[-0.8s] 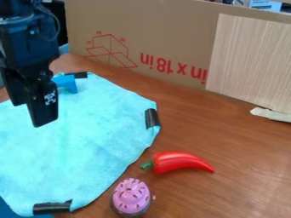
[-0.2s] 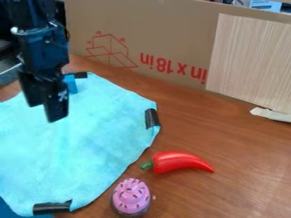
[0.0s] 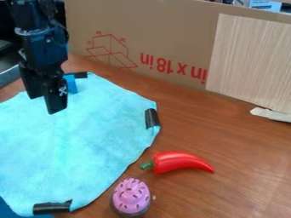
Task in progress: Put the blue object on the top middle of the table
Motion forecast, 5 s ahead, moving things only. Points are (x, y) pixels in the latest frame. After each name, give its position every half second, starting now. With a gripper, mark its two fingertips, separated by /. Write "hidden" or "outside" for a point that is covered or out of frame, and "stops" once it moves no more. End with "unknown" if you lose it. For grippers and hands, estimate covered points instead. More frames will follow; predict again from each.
blue arch block: (60, 86) (60, 86) (60, 86) (60, 86) (60, 86) (60, 86) (59, 85) (73, 81) (97, 77) (121, 70) (143, 63)
black robot gripper: (58, 111)/(37, 96) (65, 96)/(49, 81) (75, 93)/(61, 79) (81, 81)/(67, 68) (81, 83)/(67, 71) (77, 89)/(67, 78) (74, 90)/(66, 81) (88, 86)/(80, 77) (111, 83)/(105, 74) (135, 77)/(129, 68) (157, 70)/(151, 62)

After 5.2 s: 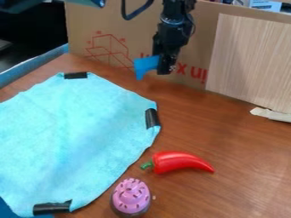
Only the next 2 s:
blue arch block: (151, 66) (159, 79) (163, 85) stops
black robot gripper: (164, 73)/(158, 66) (170, 79)/(163, 66) (173, 89)/(164, 72) (145, 66)/(133, 52) (119, 62)/(103, 46)

